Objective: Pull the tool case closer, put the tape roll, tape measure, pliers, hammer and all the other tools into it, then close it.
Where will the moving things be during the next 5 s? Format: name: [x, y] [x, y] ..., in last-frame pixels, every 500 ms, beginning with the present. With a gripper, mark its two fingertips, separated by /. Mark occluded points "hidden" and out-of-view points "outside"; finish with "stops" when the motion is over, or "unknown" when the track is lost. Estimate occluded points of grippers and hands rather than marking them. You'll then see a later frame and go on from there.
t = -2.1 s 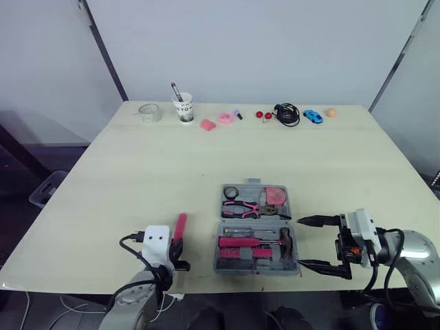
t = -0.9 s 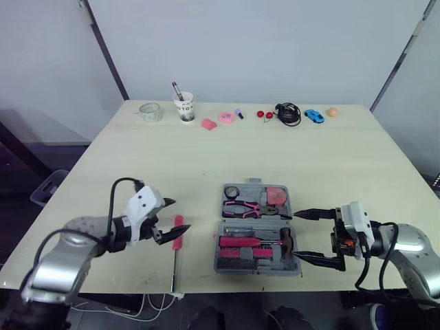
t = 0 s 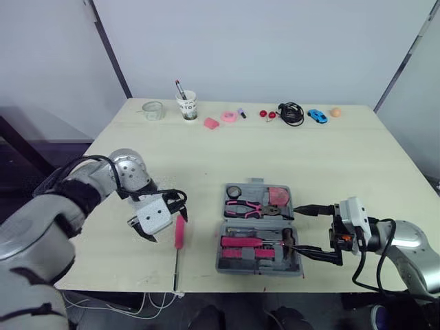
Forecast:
pink-handled screwdriver: [178, 250] [178, 250] [179, 250] [179, 248] [178, 217] [173, 196] [171, 196] [169, 218] [181, 229] stops
left gripper: [187, 222]/[157, 242] [186, 244]/[151, 245] [190, 243]/[162, 242] [184, 241]/[174, 241] [180, 210]/[170, 215] [170, 191]/[167, 199] [167, 193]/[174, 200] [165, 214]/[175, 218] [175, 225]/[188, 228] [172, 227]/[196, 230] [171, 226]/[196, 229]

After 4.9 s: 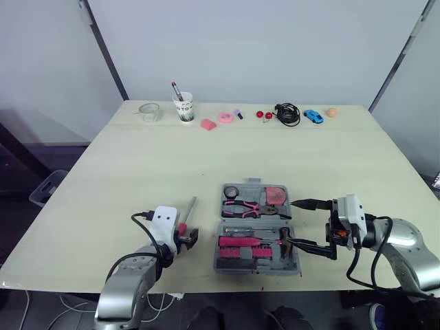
pink-handled screwdriver: [181, 230] [177, 231] [174, 232] [196, 229] [225, 229] [248, 250] [253, 259] [254, 260] [256, 262] stops
left gripper: [171, 226]/[198, 229] [171, 228]/[190, 230] [170, 229]/[182, 231] [194, 224]/[201, 231] [224, 223]/[227, 234] [245, 241]/[248, 255] [251, 250]/[253, 264] [253, 252]/[255, 266] [255, 254]/[257, 267] [257, 249]/[260, 274] [257, 248]/[260, 269]
right gripper: [290, 204]/[285, 239] [290, 205]/[286, 242] [289, 207]/[286, 244] [295, 211]/[291, 247] [303, 216]/[299, 251] [315, 222]/[311, 257] [319, 226]/[316, 263] stops

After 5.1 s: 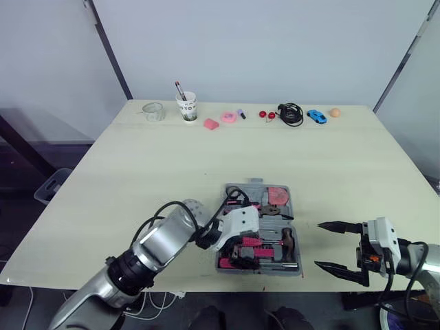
left gripper: [257, 248]/[260, 266] [258, 245]/[258, 249] [262, 261]/[262, 265] [262, 258]/[262, 262] [251, 241]/[251, 245] [202, 213]/[206, 217] [144, 234]/[163, 247] [153, 223]/[172, 239] [189, 221]/[191, 224] [213, 227]/[214, 229] [217, 225]/[218, 228]
right gripper: [318, 225]/[314, 262] [316, 223]/[313, 259] [316, 223]/[313, 259] [317, 220]/[312, 255] [322, 216]/[314, 247] [343, 221]/[330, 244] [370, 238]/[354, 259] [352, 225]/[337, 247] [317, 219]/[315, 223] [292, 224]/[292, 226] [289, 222]/[289, 224]

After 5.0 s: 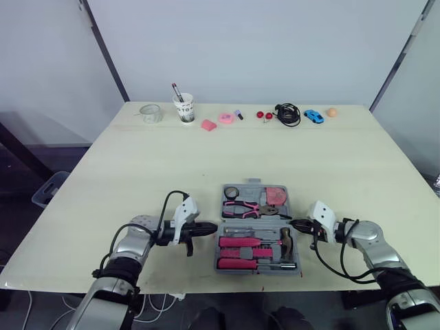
pink-handled screwdriver: [254, 265] [255, 265] [256, 264] [257, 267] [258, 277] stops
grey tool case: [257, 230] [258, 230] [259, 229] [261, 232] [259, 239] stops
left gripper: [217, 225]/[218, 228] [223, 221]/[223, 223] [227, 220]/[227, 222] [228, 221]/[228, 223] [226, 230]/[226, 232] [225, 231]/[225, 233] [226, 231]/[226, 233] [229, 235]/[229, 238] [235, 247]/[235, 250] [239, 254]/[239, 258] [240, 259]/[240, 263]
right gripper: [289, 222]/[289, 224] [288, 222]/[288, 224] [288, 222]/[288, 224] [289, 225]/[289, 227] [289, 229]/[289, 231] [289, 232]/[289, 234] [291, 233]/[291, 235] [294, 226]/[292, 229] [297, 206]/[289, 213] [291, 198]/[283, 205] [278, 198]/[274, 202]

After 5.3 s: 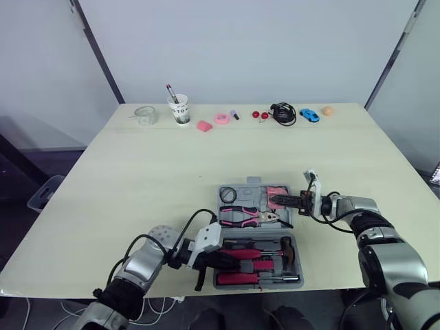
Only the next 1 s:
grey tool case: [257, 237] [256, 248] [261, 260]
left gripper: [241, 262]/[241, 266] [209, 279]/[210, 283] [166, 235]/[170, 243]
right gripper: [271, 197]/[269, 200] [281, 204]/[283, 214] [318, 234]/[316, 256]

